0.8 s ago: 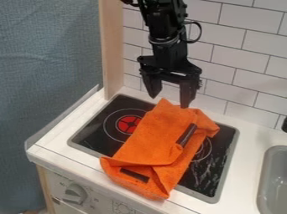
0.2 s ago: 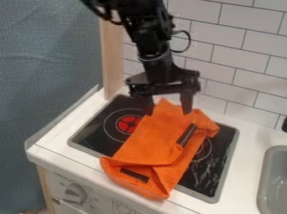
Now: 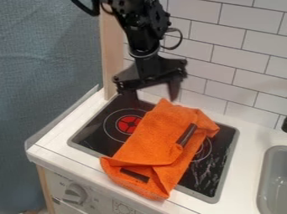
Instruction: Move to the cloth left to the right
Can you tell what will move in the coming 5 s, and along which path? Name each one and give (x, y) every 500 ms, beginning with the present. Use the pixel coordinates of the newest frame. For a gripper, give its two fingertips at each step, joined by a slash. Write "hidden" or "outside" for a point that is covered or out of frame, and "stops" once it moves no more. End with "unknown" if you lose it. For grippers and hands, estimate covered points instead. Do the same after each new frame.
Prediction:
orange cloth: (160, 148) (160, 148) (160, 148) (159, 148) (157, 149) (157, 144) (161, 142) (165, 139) (170, 136) (169, 140) (169, 141)
black robot gripper: (132, 107)/(174, 100) (142, 108)/(171, 96) (154, 121)/(175, 105) (157, 142)/(174, 123) (152, 152)/(166, 133) (149, 146)/(168, 131) (151, 142)/(173, 135) (153, 139)/(178, 140) (155, 135)/(183, 144) (152, 133)/(180, 145) (152, 113)/(183, 123)

